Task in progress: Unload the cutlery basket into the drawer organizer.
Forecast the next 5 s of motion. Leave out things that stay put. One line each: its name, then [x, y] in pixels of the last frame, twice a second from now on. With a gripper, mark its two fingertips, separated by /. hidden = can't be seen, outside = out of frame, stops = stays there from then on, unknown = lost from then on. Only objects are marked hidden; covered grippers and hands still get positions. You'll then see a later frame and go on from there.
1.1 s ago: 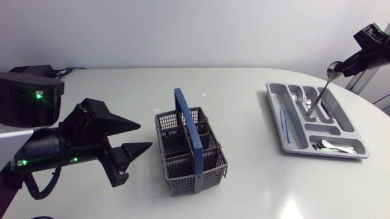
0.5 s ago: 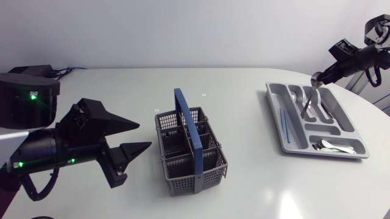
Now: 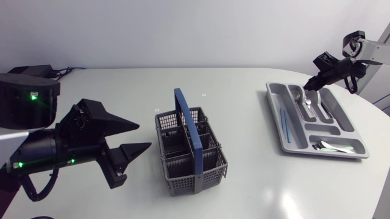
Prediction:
gray cutlery basket with blue handle: [190, 148] [190, 148] [190, 148] [191, 147] [193, 142] [192, 137] [183, 142] [181, 144] [186, 141] [193, 133] [195, 130]
robot's left gripper: [139, 126]/[152, 147] [136, 120]/[149, 138] [140, 104]/[153, 114] [154, 98]/[163, 104] [162, 110]/[164, 112] [155, 126]/[157, 128] [145, 121]/[147, 124] [132, 117]/[135, 119] [148, 135]/[149, 137] [160, 137]/[162, 139] [159, 134]/[161, 136]
robot's right gripper: [303, 89]/[307, 87] [285, 87]/[295, 78] [247, 142]/[254, 126] [227, 187]/[229, 174] [223, 171]/[223, 169] [231, 138]/[232, 137] [239, 129]/[240, 129] [230, 148]/[231, 147] [225, 149]/[225, 149] [232, 127]/[233, 126] [231, 123]/[232, 123]

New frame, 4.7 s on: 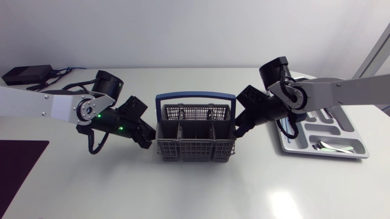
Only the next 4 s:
robot's left gripper: [161, 136]/[162, 137] [158, 133]/[160, 135] [157, 131]/[158, 133] [145, 122]/[147, 124] [120, 102]/[135, 114] [96, 98]/[119, 111] [85, 103]/[112, 117] [66, 111]/[97, 120] [55, 123]/[88, 129]
robot's right gripper: [232, 125]/[233, 124] [230, 124]/[231, 124] [229, 126]/[230, 126] [242, 127]/[243, 126] [259, 120]/[276, 108] [283, 120]/[310, 106] [301, 122]/[335, 108] [307, 130]/[344, 123] [307, 136]/[342, 135]

